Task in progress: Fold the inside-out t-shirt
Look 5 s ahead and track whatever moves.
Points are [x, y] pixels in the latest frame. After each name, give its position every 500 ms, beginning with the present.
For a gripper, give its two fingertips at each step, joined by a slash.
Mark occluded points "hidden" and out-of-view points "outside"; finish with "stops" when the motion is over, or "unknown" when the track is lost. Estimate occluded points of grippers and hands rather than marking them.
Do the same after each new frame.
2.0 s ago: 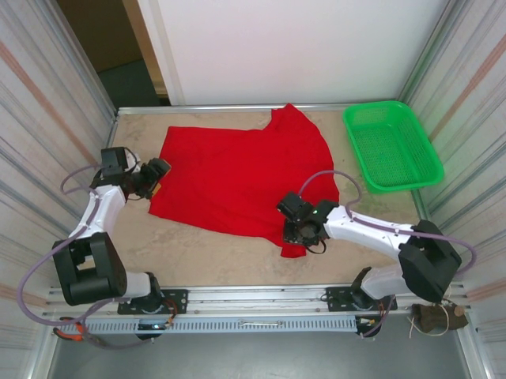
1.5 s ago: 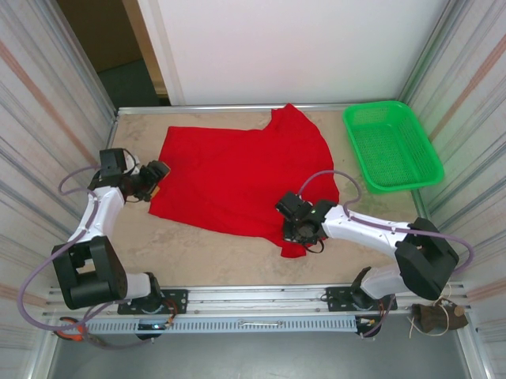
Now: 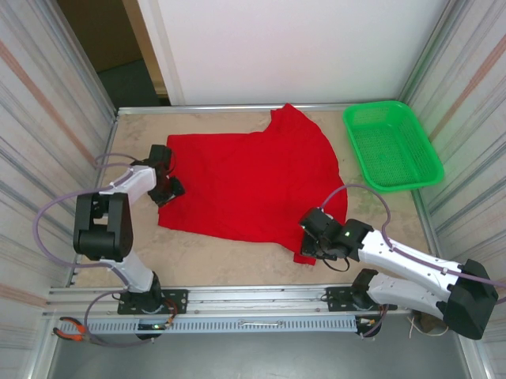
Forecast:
red t-shirt: [256, 186] [256, 186] [259, 182] [261, 179] [263, 176] [262, 177] [259, 171] stops
robot's left gripper: [168, 201]/[180, 194] [174, 202]/[174, 202] [159, 193]/[159, 193] [149, 206]/[149, 206] [149, 203]/[149, 202] [158, 178]/[159, 177] [159, 164]/[169, 159] [166, 198]/[178, 189] [174, 205]/[185, 197] stops
robot's right gripper: [307, 248]/[307, 248] [308, 247]/[308, 247] [307, 236]/[308, 236] [323, 218]/[323, 218] [320, 217]/[320, 217] [307, 186]/[307, 186] [300, 157]/[312, 156] [308, 204]/[324, 205] [304, 204]/[312, 204] [329, 172]/[329, 172] [330, 186]/[347, 191]

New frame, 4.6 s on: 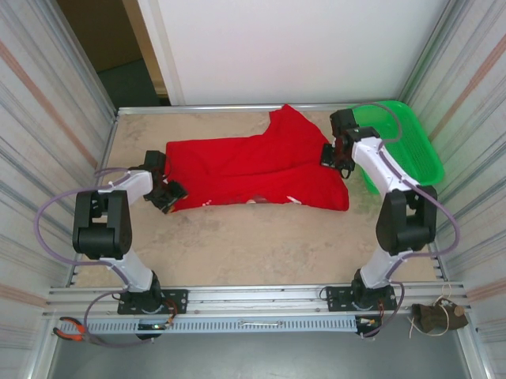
red t-shirt: [263, 167] [260, 168] [258, 169] [258, 173] [259, 191] stops
robot's left gripper: [174, 207]/[185, 198] [170, 201]/[181, 191] [168, 212]/[179, 202] [171, 211]/[171, 211] [164, 232]/[167, 227] [156, 191]/[166, 180] [173, 195]/[180, 191] [173, 198]/[173, 198] [170, 199]/[171, 199] [172, 203]/[172, 202] [172, 206]/[176, 202]
robot's right gripper: [330, 165]/[331, 165] [332, 194]/[350, 199] [333, 202]/[348, 208] [342, 208]/[342, 208] [341, 235]/[348, 240] [334, 195]/[347, 203] [323, 189]/[335, 195] [319, 184]/[331, 189] [319, 185]/[322, 187] [323, 182]/[323, 182] [327, 184]/[340, 189]

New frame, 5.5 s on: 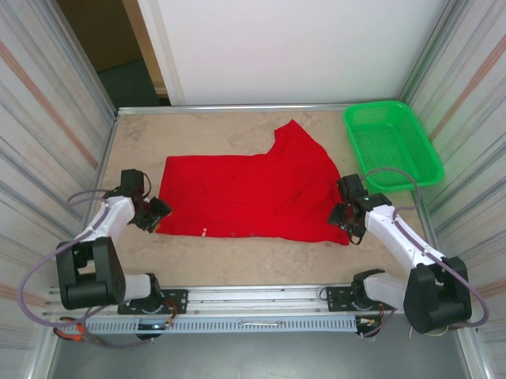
red t-shirt: [259, 193] [259, 193] [257, 199] [257, 201] stops
robot's left gripper: [160, 223]/[169, 214] [164, 223]/[165, 223] [157, 243]/[164, 231] [144, 186]/[157, 173] [149, 184]/[163, 173] [151, 182]/[164, 171] [152, 181]/[165, 170] [155, 171]/[169, 164] [163, 172]/[170, 169] [167, 168]/[167, 168] [163, 165]/[163, 165]
robot's right gripper: [335, 221]/[350, 227] [344, 237]/[347, 239] [344, 232]/[358, 244] [301, 131]/[316, 137] [286, 127]/[299, 131] [282, 125]/[295, 129] [282, 129]/[282, 129] [290, 127]/[290, 127] [289, 126]/[290, 126] [294, 118]/[294, 118] [304, 115]/[304, 115]

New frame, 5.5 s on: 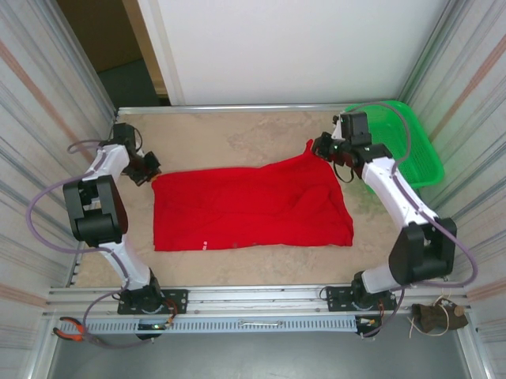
robot's left gripper: [158, 175]/[158, 175] [159, 183]/[159, 183] [156, 189]/[160, 185] [157, 181]/[168, 169] [168, 187]/[178, 176] [167, 187]/[178, 176] [166, 184]/[177, 173] [165, 182]/[176, 171] [168, 190]/[179, 179] [183, 219]/[193, 208] [181, 224]/[191, 212]
robot's right gripper: [314, 146]/[314, 146] [322, 169]/[322, 169] [312, 209]/[321, 213] [306, 183]/[318, 187] [288, 192]/[301, 193] [290, 194]/[290, 194] [270, 221]/[271, 221] [297, 217]/[308, 219] [321, 214]/[332, 218] [320, 192]/[330, 197] [332, 186]/[332, 186]

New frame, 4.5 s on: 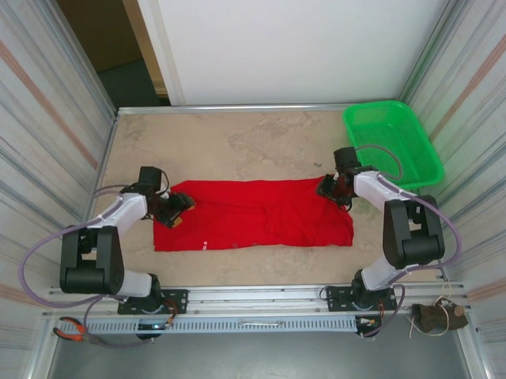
robot's left gripper: [183, 219]/[193, 207] [181, 224]/[191, 212] [181, 223]/[191, 211] [181, 223]/[191, 211] [181, 223]/[191, 211] [169, 192]/[182, 180] [155, 192]/[166, 183] [162, 188]/[174, 183] [157, 188]/[170, 186] [162, 189]/[169, 188] [165, 184]/[166, 184]
robot's right gripper: [320, 192]/[330, 197] [332, 187]/[332, 187] [320, 198]/[329, 202] [312, 232]/[321, 236] [325, 231]/[325, 231] [332, 222]/[342, 228] [310, 203]/[318, 207] [310, 208]/[318, 212] stops

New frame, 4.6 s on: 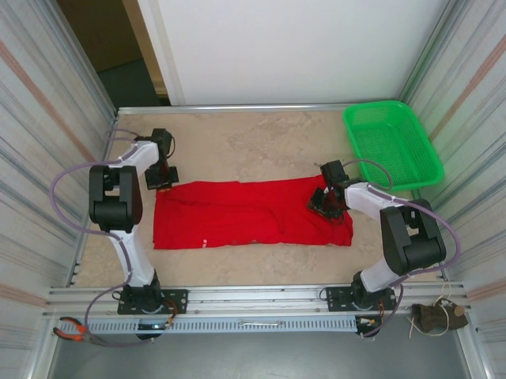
robot's left gripper: [166, 189]/[166, 189] [164, 179]/[164, 179] [160, 194]/[173, 191] [165, 193]/[166, 193] [160, 182]/[161, 182] [149, 207]/[156, 204] [176, 189]/[185, 183] [164, 199]/[170, 192] [173, 188]/[180, 181] [166, 188]/[173, 180] [222, 177]/[232, 172]
robot's right gripper: [311, 207]/[318, 211] [311, 207]/[319, 211] [312, 207]/[319, 211] [312, 207]/[319, 211] [313, 207]/[319, 211] [313, 207]/[320, 211] [314, 207]/[321, 211] [318, 207]/[325, 211] [321, 208]/[327, 213] [320, 215]/[329, 221] [330, 208]/[346, 220]

